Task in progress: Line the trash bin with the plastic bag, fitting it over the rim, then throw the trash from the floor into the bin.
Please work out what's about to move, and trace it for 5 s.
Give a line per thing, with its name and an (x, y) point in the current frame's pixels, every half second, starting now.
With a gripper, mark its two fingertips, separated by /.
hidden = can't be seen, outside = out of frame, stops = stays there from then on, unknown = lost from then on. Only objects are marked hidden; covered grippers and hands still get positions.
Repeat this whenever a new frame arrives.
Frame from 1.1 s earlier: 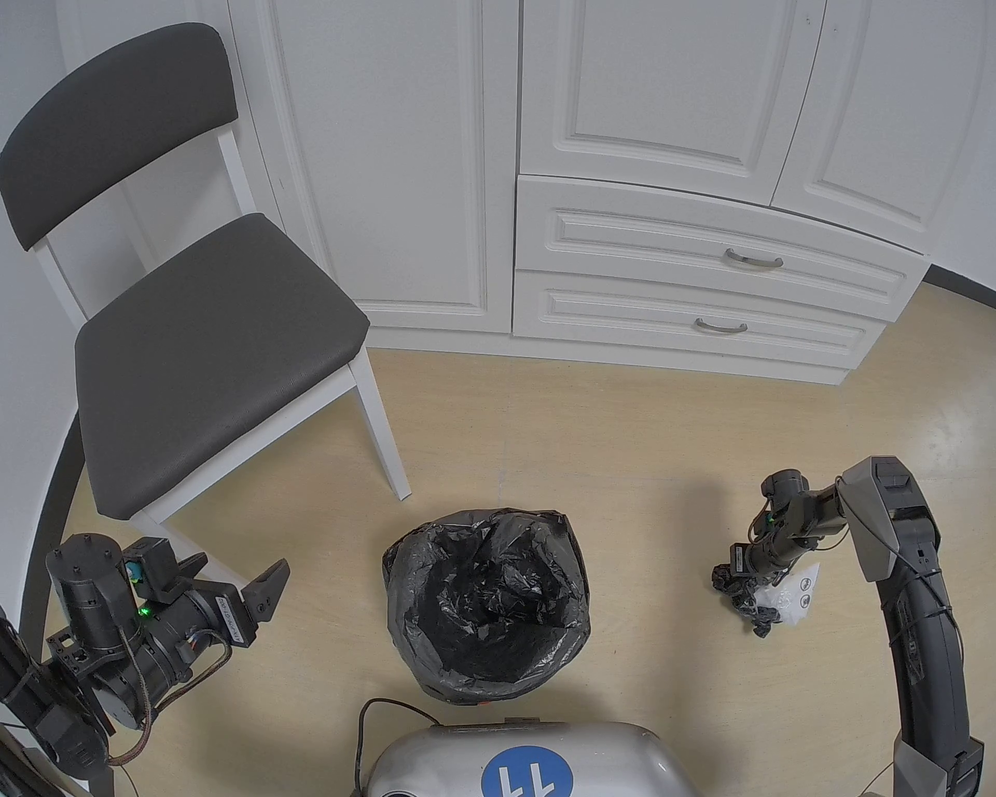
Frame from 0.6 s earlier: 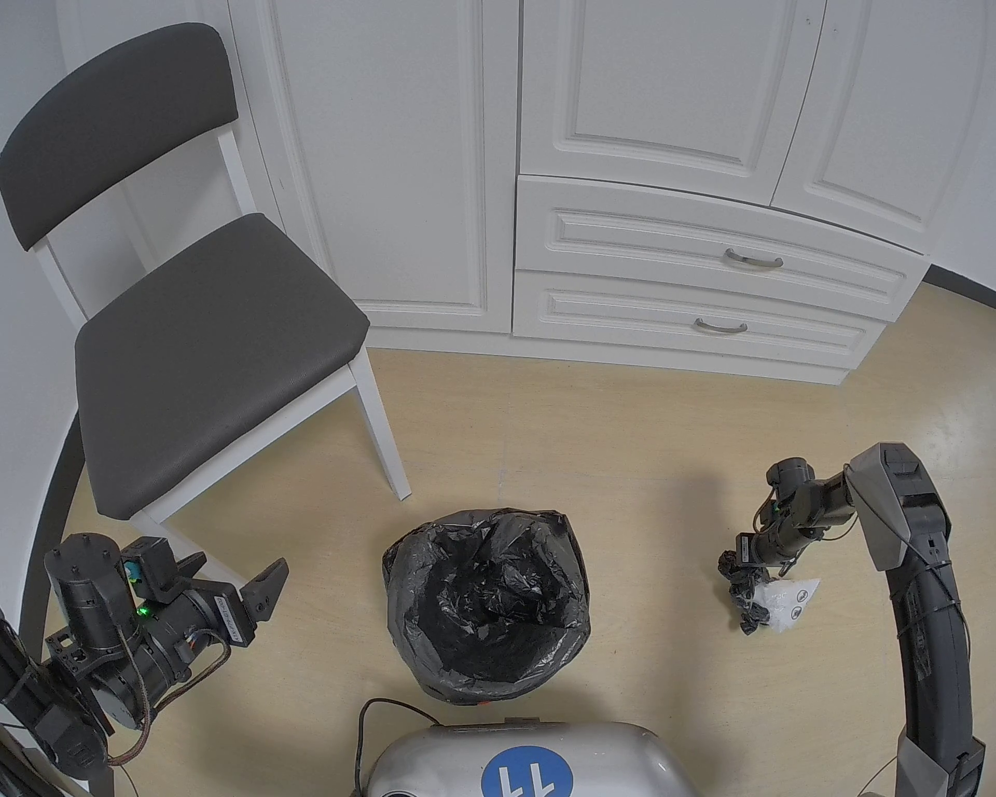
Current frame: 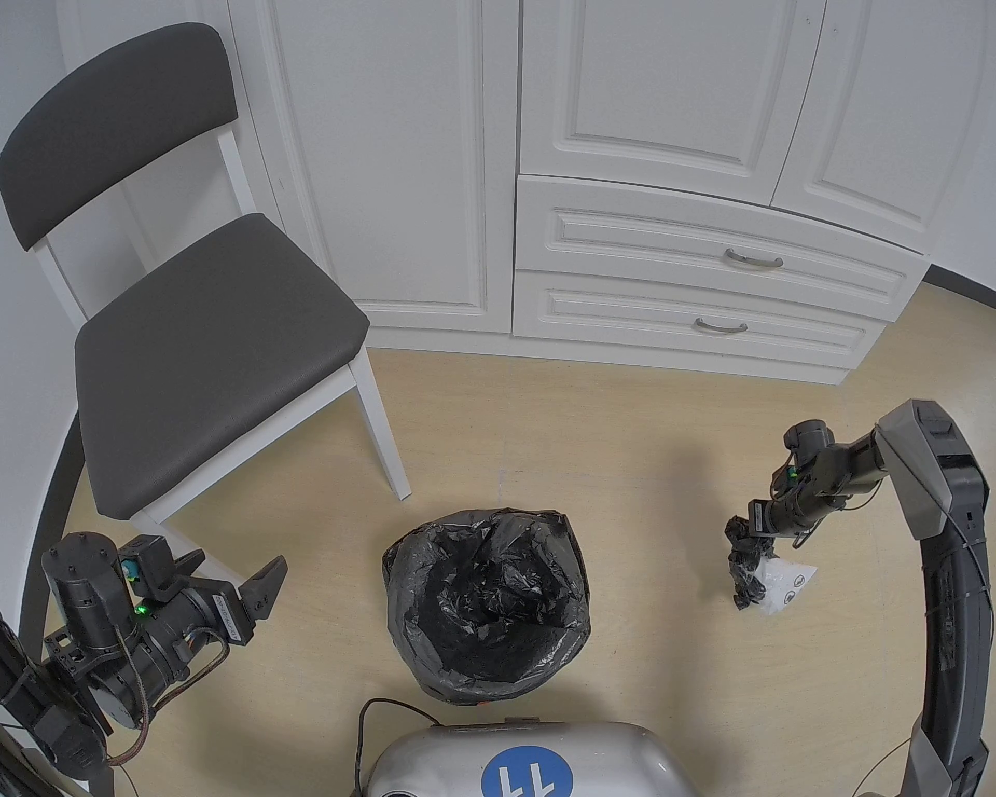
crumpled black plastic bag: (747, 559) (744, 493) (693, 403) (626, 341) (578, 333) (526, 426) (474, 519) (446, 574) (451, 589) (470, 585) (479, 585)
white printed wrapper: (781, 584) (781, 520) (726, 465) (657, 432) (615, 414) (564, 491) (514, 568) (486, 615) (485, 626) (501, 623) (507, 624)
robot's left gripper: (202, 556)/(280, 561) (197, 549)/(276, 556) (188, 538)/(267, 546) (178, 526)/(257, 535) (174, 522)/(254, 531) stops
robot's right gripper: (751, 536)/(754, 536) (752, 465)/(755, 466) (709, 345)/(712, 345) (681, 247)/(685, 248) (540, 350)/(545, 349) (457, 490)/(462, 489) (458, 509)/(461, 509) (433, 546)/(436, 547) (472, 546)/(475, 547) (454, 549)/(513, 552) (529, 538)/(601, 505)

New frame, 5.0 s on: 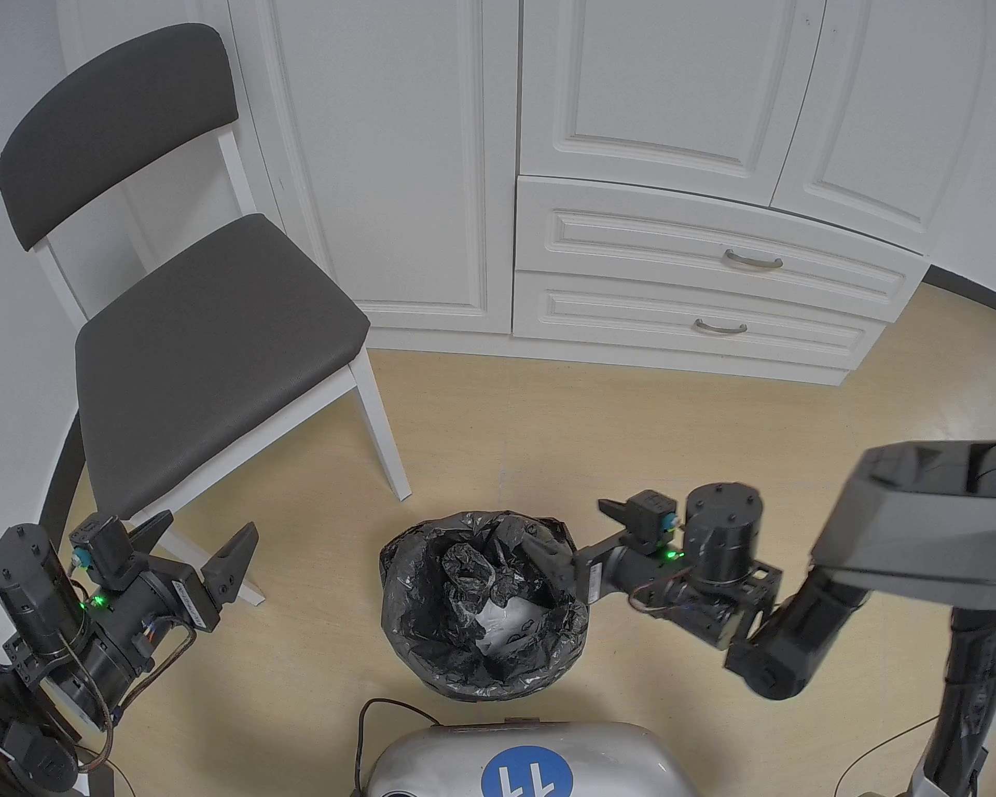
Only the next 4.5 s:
robot's left gripper: (169, 517)/(250, 528) (128, 511)/(211, 529) (37, 502)/(111, 516) outside/(34, 617) (11, 660)/(69, 669) (31, 662)/(96, 688) (52, 673)/(126, 714) stops
robot's right gripper: (529, 538)/(601, 505) (728, 466)/(804, 435) (964, 445)/outside (953, 639)/outside (940, 665)/(989, 631) (939, 667)/(986, 633) (936, 670)/(985, 633) (943, 662)/(993, 630) (925, 681)/(979, 642) (925, 681)/(979, 643)

